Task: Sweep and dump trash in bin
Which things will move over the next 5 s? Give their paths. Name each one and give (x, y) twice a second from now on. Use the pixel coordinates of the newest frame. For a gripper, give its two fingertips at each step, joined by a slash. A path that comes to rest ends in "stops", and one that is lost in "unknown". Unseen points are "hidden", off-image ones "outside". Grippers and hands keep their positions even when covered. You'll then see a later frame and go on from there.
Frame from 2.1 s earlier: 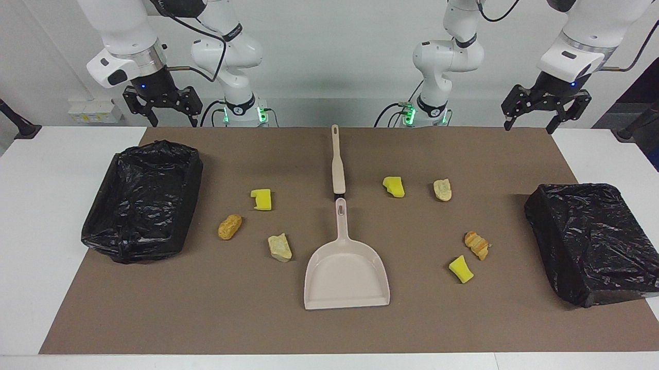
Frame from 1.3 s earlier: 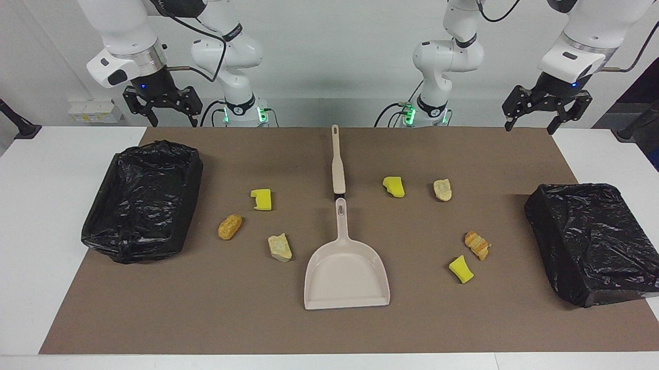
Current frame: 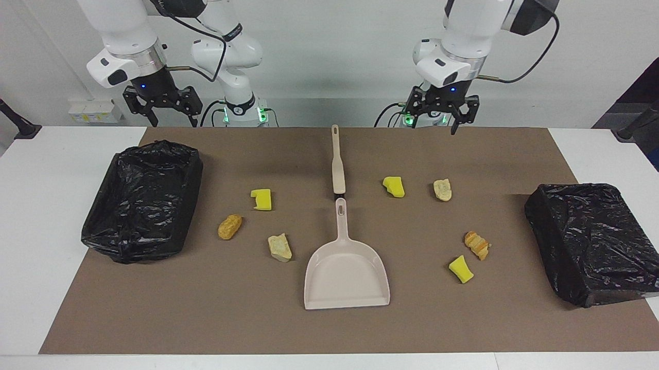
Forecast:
beige hand brush with black bristles: (338, 166) (338, 166) (338, 166) (338, 166) (338, 166) (338, 170) (342, 173) (359, 177) (442, 223) (473, 252) (505, 285)
robot's left gripper: (414, 127)/(450, 132) (364, 126)/(394, 131) (335, 128)/(362, 133) (328, 139)/(353, 144) (326, 146)/(346, 149) (333, 149)/(340, 150) (350, 153)/(357, 153) (395, 162)/(402, 163) (460, 198)/(468, 202) (512, 246)/(522, 252) (537, 268)/(545, 275)
robot's right gripper: (157, 125)/(194, 125) (157, 125)/(194, 125) (157, 125)/(194, 125) (157, 125)/(194, 125) (157, 125)/(194, 125) (154, 125)/(191, 125) (194, 148)/(230, 147) (272, 188)/(304, 188) (325, 200)/(354, 203) (326, 221)/(355, 220) (330, 225)/(356, 223)

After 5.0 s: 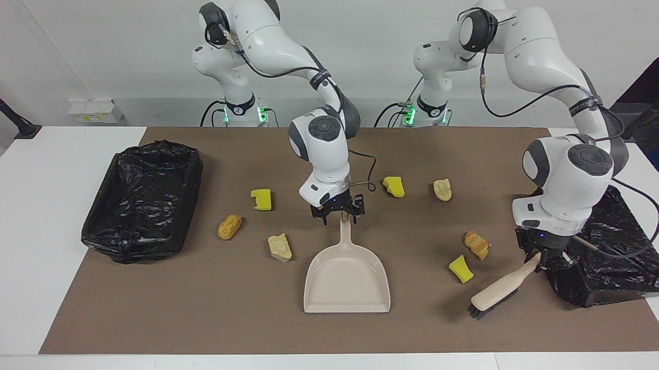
beige dustpan: (347, 271) (347, 271) (347, 271) (347, 271) (347, 267) (347, 250) (341, 227) (333, 206) (333, 203) stops
beige hand brush with black bristles: (507, 287) (491, 270) (481, 250) (488, 209) (499, 216) (495, 218) (473, 210) (449, 201) (455, 198) (476, 177) (448, 180)
yellow sponge piece: (461, 269) (455, 259) (447, 239) (435, 212) (436, 213) (436, 213) (432, 213) (426, 213) (417, 213) stops
striped croissant piece: (477, 245) (477, 245) (474, 236) (466, 216) (464, 214) (464, 214) (450, 208) (433, 201) (427, 201) stops
pale round bread piece: (443, 189) (443, 189) (443, 189) (443, 189) (443, 189) (443, 189) (438, 187) (433, 185) (432, 185) (432, 185) (426, 187)
robot's left gripper: (536, 268)/(544, 276) (523, 261)/(528, 269) (506, 216)/(510, 223) (523, 198)/(528, 204) (533, 207)/(540, 213) (510, 194)/(517, 198) (479, 179)/(487, 181) (449, 174)/(457, 175) (464, 163)/(472, 162) (460, 152)/(467, 149) (427, 159)/(432, 155)
robot's right gripper: (330, 225)/(356, 223) (335, 231)/(349, 230) (335, 231)/(349, 230) (335, 231)/(349, 230) (337, 231)/(347, 231) (322, 201)/(331, 198) (297, 196)/(302, 189) (297, 192)/(299, 184) stops

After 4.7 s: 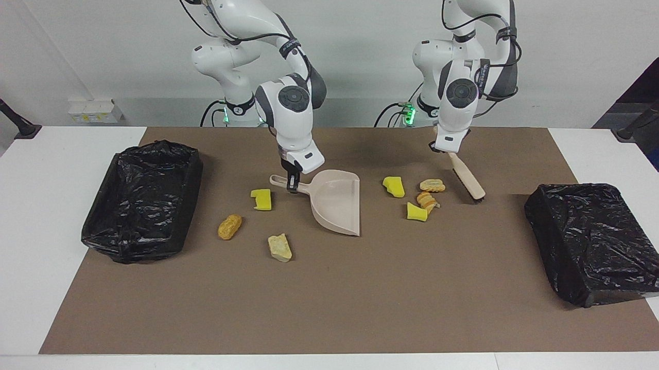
beige hand brush with black bristles: (464, 175) (440, 183) (434, 188) (430, 170) (418, 164) (402, 177) (400, 180) (428, 199) (437, 210) (424, 215) (382, 196)
yellow sponge piece: (393, 186) (393, 186) (392, 186) (392, 186) (392, 187) (390, 191) (386, 200) (385, 203) (385, 203) (385, 203) (352, 193)
yellow sponge piece: (417, 213) (417, 213) (413, 221) (413, 221) (413, 222) (411, 225) (406, 233) (401, 237) (401, 237) (394, 237) (375, 237)
striped croissant piece: (427, 201) (425, 203) (420, 211) (420, 212) (420, 213) (420, 217) (418, 227) (415, 233) (413, 234) (406, 233) (361, 219)
pale round bread piece: (432, 185) (422, 188) (414, 193) (414, 193) (414, 194) (415, 198) (414, 208) (418, 215) (422, 214) (417, 211) (374, 196)
robot's left gripper: (447, 152)/(454, 148) (420, 165)/(425, 161) (413, 157)/(419, 153) (396, 141)/(401, 136) (375, 162)/(379, 156) (372, 180)/(375, 174) (377, 165)/(382, 160) (415, 176)/(421, 172) (434, 185)/(441, 185) (410, 187)/(418, 187) (362, 167)/(369, 168)

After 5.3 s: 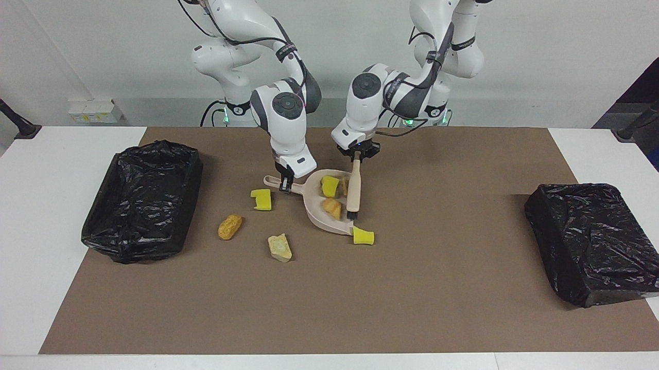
beige dustpan: (327, 199) (327, 199) (327, 199) (324, 197) (324, 198) (324, 198) (324, 198) (318, 197) (278, 185) (182, 174) (131, 176)
beige hand brush with black bristles: (354, 184) (353, 182) (390, 225) (391, 239) (379, 225) (344, 182) (357, 178) (373, 180) (412, 181) (440, 185) (424, 180)
yellow sponge piece: (329, 186) (324, 188) (324, 188) (323, 186) (323, 186) (319, 186) (321, 188) (316, 186) (278, 174) (185, 161) (145, 166)
yellow sponge piece: (362, 236) (362, 236) (362, 236) (362, 236) (356, 231) (325, 208) (331, 213) (325, 212) (283, 201) (186, 190) (148, 192)
striped croissant piece: (332, 209) (323, 210) (322, 209) (318, 208) (317, 207) (310, 205) (311, 205) (305, 203) (264, 193) (166, 182) (130, 185)
pale round bread piece: (345, 186) (339, 184) (339, 184) (340, 185) (339, 184) (333, 182) (335, 183) (331, 182) (296, 170) (207, 159) (168, 164)
robot's left gripper: (338, 153)/(345, 154) (368, 170)/(377, 171) (402, 214)/(411, 217) (402, 215)/(410, 218) (389, 192)/(396, 195) (358, 162)/(364, 164) (371, 156)/(378, 158) (386, 154)/(394, 155) (423, 155)/(431, 156) (435, 158)/(443, 158) (428, 159)/(436, 159)
robot's right gripper: (288, 193)/(290, 185) (288, 193)/(290, 185) (288, 193)/(290, 185) (286, 186)/(289, 178) (286, 185)/(289, 178) (285, 185)/(289, 178) (285, 185)/(289, 178) (275, 183)/(280, 175) (223, 162)/(228, 154) (120, 153)/(128, 145) (54, 151)/(61, 143)

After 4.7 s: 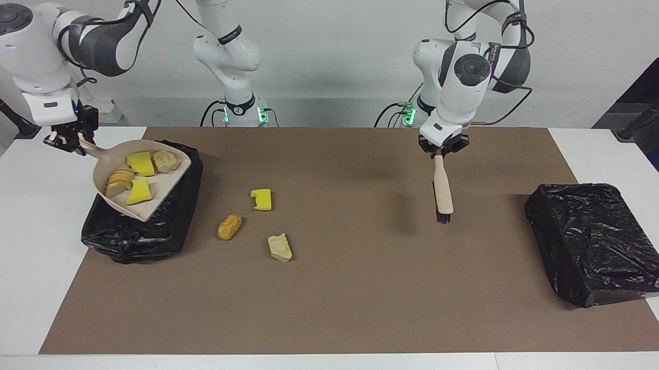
beige dustpan: (137, 176) (126, 176) (114, 178) (111, 174) (110, 158) (168, 190) (252, 228) (308, 235) (340, 235) (358, 240) (363, 243)
beige hand brush with black bristles: (442, 185) (407, 174) (376, 164) (367, 160) (364, 159) (361, 158) (360, 158) (360, 158) hidden hidden hidden
yellow sponge piece: (141, 163) (149, 168) (157, 173) (157, 179) stops
yellow sponge piece: (139, 191) (157, 192) (174, 191) stops
striped croissant piece: (119, 183) (141, 188) (163, 194) (156, 217) (159, 213) stops
pale round bread piece: (165, 161) (171, 167) (174, 173) (174, 175) (174, 175) hidden (174, 175) stops
robot's left gripper: (434, 158)/(443, 158) (413, 156)/(421, 156) (368, 142)/(374, 142) (357, 137)/(364, 137) (356, 139)/(364, 139) (356, 151)/(381, 154) (401, 175)/(430, 177) (459, 160)/(494, 164) (486, 144)/(525, 148) (488, 141)/(528, 145) (489, 140)/(529, 144)
robot's right gripper: (82, 153)/(90, 145) (60, 157)/(66, 149) (59, 158)/(65, 149) (52, 154)/(57, 146) (52, 123)/(59, 114) (129, 157)/(140, 151) (235, 190)/(246, 187) (294, 189)/(304, 187) (339, 196)/(348, 195) (356, 201)/(366, 200) (357, 203)/(366, 203)

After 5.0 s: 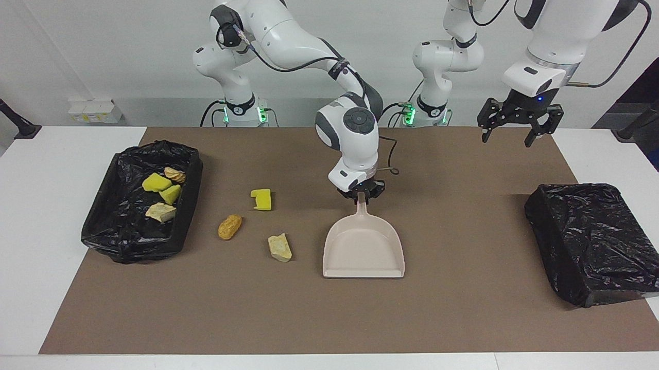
beige hand brush with black bristles: hidden hidden hidden (360, 158) (360, 158) (360, 158) (360, 158) (360, 158) (346, 154) (298, 149) (265, 160)
robot's left gripper: (489, 140)/(529, 144) (489, 140)/(529, 144) (489, 140)/(529, 144) (489, 140)/(529, 144) (489, 140)/(529, 144) (488, 140)/(528, 144) (487, 140)/(527, 144) (417, 164)/(453, 171) (352, 189)/(382, 194) (351, 203)/(379, 207) (357, 204)/(373, 206)
robot's right gripper: (357, 203)/(366, 203) (354, 203)/(369, 203) (347, 181)/(377, 180) (350, 133)/(377, 130) (343, 127)/(366, 126) (347, 132)/(365, 130) (351, 131)/(363, 130) (356, 131)/(362, 131) (338, 114)/(345, 114) (296, 113)/(304, 112) (229, 138)/(238, 137)

